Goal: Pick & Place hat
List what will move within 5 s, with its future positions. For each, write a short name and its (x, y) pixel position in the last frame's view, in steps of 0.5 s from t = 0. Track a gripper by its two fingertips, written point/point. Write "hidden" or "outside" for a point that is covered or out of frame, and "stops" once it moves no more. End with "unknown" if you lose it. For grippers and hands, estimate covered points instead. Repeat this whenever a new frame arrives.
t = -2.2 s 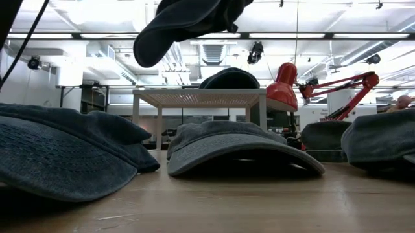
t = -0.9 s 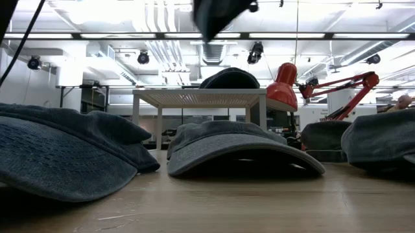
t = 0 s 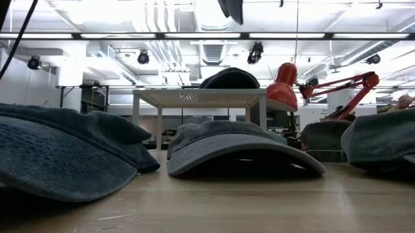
dark navy baseball cap: (231, 6) (230, 10) (223, 11) (216, 13) (210, 21) (206, 32) (205, 41) (205, 45) (206, 49) (212, 50) (220, 52)
robot's right gripper: outside outside outside outside outside (206, 2)/(206, 2) (203, 13)/(203, 13) (203, 19)/(203, 19) (211, 25)/(211, 25) (220, 24)/(220, 24) (231, 28)/(231, 28)

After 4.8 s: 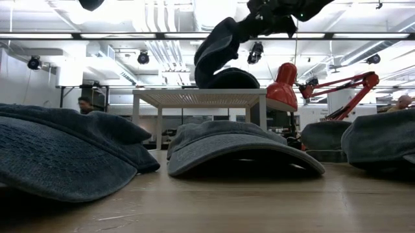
dark navy baseball cap: (216, 51) (223, 55) (227, 60) (230, 62) (231, 64) (231, 66) (231, 69) (230, 71) (229, 73) stops
robot's right gripper: (226, 27)/(226, 27) (237, 37)/(237, 37) (242, 46)/(242, 46) (245, 52)/(245, 52) (245, 55)/(245, 56) (246, 58)/(245, 59) (248, 57)/(248, 58) (248, 52)/(248, 52) (234, 51)/(232, 52) (233, 62)/(231, 64) (240, 68)/(238, 70)

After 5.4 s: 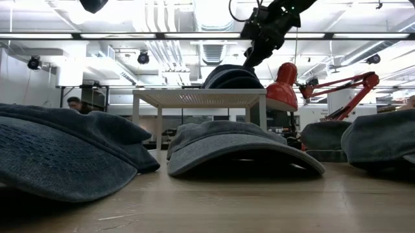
robot's left gripper: outside outside outside (135, 4)/outside outside outside outside outside outside outside outside
robot's right gripper: (243, 68)/(240, 70) (244, 55)/(241, 58) (265, 41)/(261, 45) (298, 30)/(294, 37) (337, 12)/(334, 17) (372, 3)/(368, 10) (361, 51)/(359, 55) (368, 83)/(369, 85) (383, 97)/(386, 100) (383, 96)/(390, 102) (376, 101)/(389, 108)

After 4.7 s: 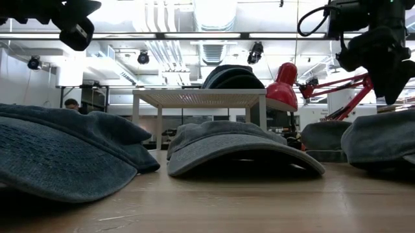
dark grey baseball cap: (350, 138) (350, 138) (350, 138) (354, 139) (361, 140) (355, 139) (351, 117) (350, 79) (349, 41) (349, 37) (349, 40)
robot's right gripper: (381, 97)/(391, 104) (370, 106)/(383, 114) (368, 114)/(382, 121) (385, 131)/(401, 135) (403, 148)/(414, 150) (390, 146)/(390, 146) (361, 118)/(361, 119) (360, 75)/(360, 75) (354, 17)/(354, 17) (356, 3)/(356, 3) (350, 7)/(350, 7)

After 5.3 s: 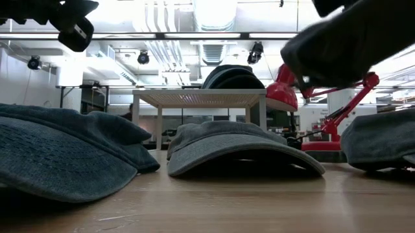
dark grey baseball cap: (349, 43) (338, 52) (331, 60) (341, 82) (344, 118) (343, 134) (343, 136) stops
robot's left gripper: outside outside outside outside outside outside outside outside outside (34, 17)/(42, 1) (34, 64)/(48, 53)
robot's right gripper: (356, 25)/(356, 25) (324, 34)/(324, 35) (326, 51)/(326, 51) (347, 72)/(347, 72) (346, 112)/(346, 112) (349, 133)/(349, 133) (355, 127)/(360, 130) (343, 99)/(349, 104) (332, 60)/(337, 71) (325, 45)/(328, 58) (323, 43)/(325, 56)

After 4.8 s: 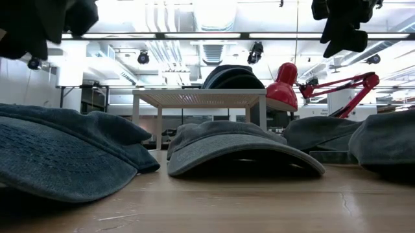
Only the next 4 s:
blue denim baseball cap: (70, 151) (70, 151) (71, 151) (73, 151) (76, 151) (84, 113) (99, 53) (137, 10) (183, 15)
robot's left gripper: (38, 41)/(50, 28) outside/(8, 54) outside/(29, 49) outside/(44, 71) (8, 152)/(51, 141) (40, 144)/(41, 143) (111, 28)/(111, 28) outside outside
robot's right gripper: (323, 44)/(325, 56) (323, 44)/(325, 56) (323, 44)/(325, 56) (316, 41)/(317, 53) (314, 39)/(314, 52) (314, 39)/(314, 52) (308, 34)/(309, 47) outside outside

